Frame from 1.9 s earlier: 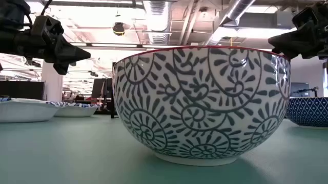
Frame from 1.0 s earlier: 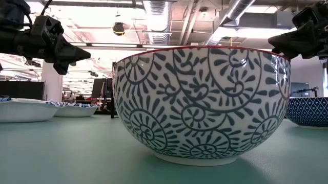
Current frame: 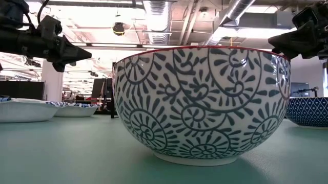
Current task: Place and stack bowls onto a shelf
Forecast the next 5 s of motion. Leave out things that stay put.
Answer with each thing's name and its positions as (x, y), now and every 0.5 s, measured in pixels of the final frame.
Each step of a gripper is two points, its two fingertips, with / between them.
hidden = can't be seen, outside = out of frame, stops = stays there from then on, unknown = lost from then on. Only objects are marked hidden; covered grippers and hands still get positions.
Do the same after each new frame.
robot's left gripper: (91, 57)/(91, 57) (91, 57)/(91, 57) (91, 74)/(92, 73) (87, 74)/(89, 73) (90, 68)/(94, 66) (89, 70)/(95, 66) (91, 61)/(97, 58) (90, 81)/(96, 79) (80, 72)/(86, 72) (76, 88)/(82, 89) (67, 95)/(75, 99)
robot's right gripper: (271, 42)/(270, 43) (263, 37)/(262, 38) (261, 19)/(260, 20) (253, 41)/(253, 43) (252, 55)/(252, 59) (254, 46)/(254, 54) (251, 44)/(253, 51) (237, 44)/(238, 50) (224, 60)/(229, 64) stops

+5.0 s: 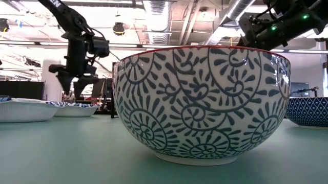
white paper bowl with blue patterned rim: (73, 110) (71, 107) (71, 103) (71, 105) (72, 107) (71, 105) (74, 93) (81, 80) (108, 47) (131, 39) (140, 37)
robot's left gripper: (67, 95)/(75, 99) (32, 99)/(40, 104) (41, 103)/(50, 107) (60, 98)/(66, 100) (60, 102)/(66, 105) (63, 106)/(63, 106) (56, 97)/(56, 97) (67, 75)/(67, 75) (88, 42)/(88, 42) (107, 31)/(107, 31) (113, 24)/(113, 24)
robot's right gripper: (225, 59)/(229, 64) (226, 62)/(230, 67) (225, 60)/(229, 64) (225, 60)/(229, 64) (225, 60)/(229, 65) (225, 60)/(229, 64) (225, 59)/(228, 64) (220, 40)/(222, 46) (209, 3)/(210, 11) (185, 8)/(190, 17) (175, 30)/(183, 41)

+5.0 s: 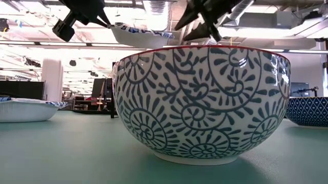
white paper bowl with blue patterned rim: (140, 37) (141, 39) (142, 42) (144, 42) (151, 44) (155, 40) (156, 40) hidden hidden hidden hidden
robot's left gripper: (113, 24)/(113, 24) (113, 24)/(113, 24) (120, 24)/(120, 24) (121, 26)/(121, 27) (118, 26)/(121, 32) (130, 23)/(132, 20) (132, 32)/(134, 30) (134, 45)/(134, 45) (139, 61)/(139, 61) (142, 76)/(142, 76) (136, 76)/(139, 77)
robot's right gripper: (175, 30)/(183, 41) (168, 40)/(174, 48) (169, 44)/(171, 47) (172, 48)/(172, 48) (181, 34)/(182, 34) (183, 29)/(183, 29) (183, 27)/(183, 27) (183, 28)/(191, 34) (194, 27)/(205, 31) (194, 29)/(205, 33) (198, 34)/(209, 36)

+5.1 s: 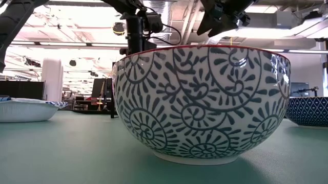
robot's left gripper: (136, 73)/(140, 75) (136, 52)/(139, 54) (120, 34)/(124, 33) (99, 31)/(102, 28) (90, 46)/(93, 46) (92, 62)/(94, 62) (97, 58)/(100, 56) (107, 57)/(110, 54) (123, 48)/(124, 45) (129, 40)/(129, 35) (132, 36)/(132, 35)
robot's right gripper: (198, 34)/(209, 36) (201, 39)/(212, 40) (199, 33)/(209, 38) (182, 31)/(192, 39) (156, 46)/(166, 55) (183, 89)/(195, 90) (202, 107)/(213, 104) (197, 113)/(202, 113) (182, 87)/(182, 87) (171, 42)/(172, 42) (171, 37)/(171, 37)

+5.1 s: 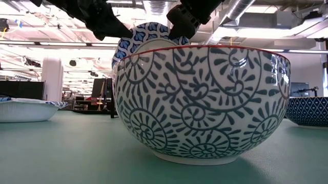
white paper bowl with blue patterned rim: (152, 55) (150, 46) (151, 39) (152, 61) hidden hidden hidden hidden hidden hidden hidden
robot's left gripper: (132, 36)/(132, 36) (135, 27)/(135, 27) (137, 26)/(137, 26) (149, 54)/(149, 54) (150, 66)/(150, 66) (143, 68)/(145, 67) (135, 66)/(139, 65) (120, 41)/(121, 39) (81, 44)/(82, 40) (77, 51)/(76, 48) (47, 79)/(45, 77)
robot's right gripper: (171, 37)/(171, 37) (167, 28)/(176, 26) (169, 20)/(180, 19) (174, 21)/(184, 20) (182, 35)/(192, 32) (183, 38)/(192, 35) (182, 45)/(191, 42) (185, 56)/(195, 55) (140, 45)/(153, 54) (84, 69)/(98, 83) (59, 85)/(74, 99)

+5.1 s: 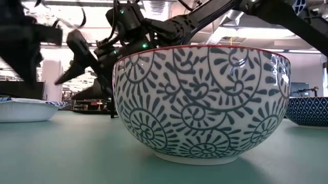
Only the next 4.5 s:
white paper bowl with blue patterned rim: (22, 110) (22, 110) (24, 110) (26, 110) (29, 110) (33, 110) (37, 107) (36, 98) (59, 106) (89, 92)
robot's left gripper: (35, 88)/(33, 88) (43, 100)/(40, 98) (51, 93)/(47, 89) (52, 99)/(48, 99) (56, 86)/(47, 82) (35, 107)/(20, 109) (32, 109)/(31, 109) (40, 99)/(40, 99) (46, 76)/(43, 77) (59, 57)/(57, 58)
robot's right gripper: (57, 85)/(72, 100) (60, 93)/(75, 106) (62, 95)/(77, 108) (60, 94)/(76, 108) (64, 97)/(79, 110) (65, 98)/(80, 111) (64, 95)/(79, 109) (75, 104)/(80, 108) (97, 108)/(98, 108) (124, 78)/(125, 78)

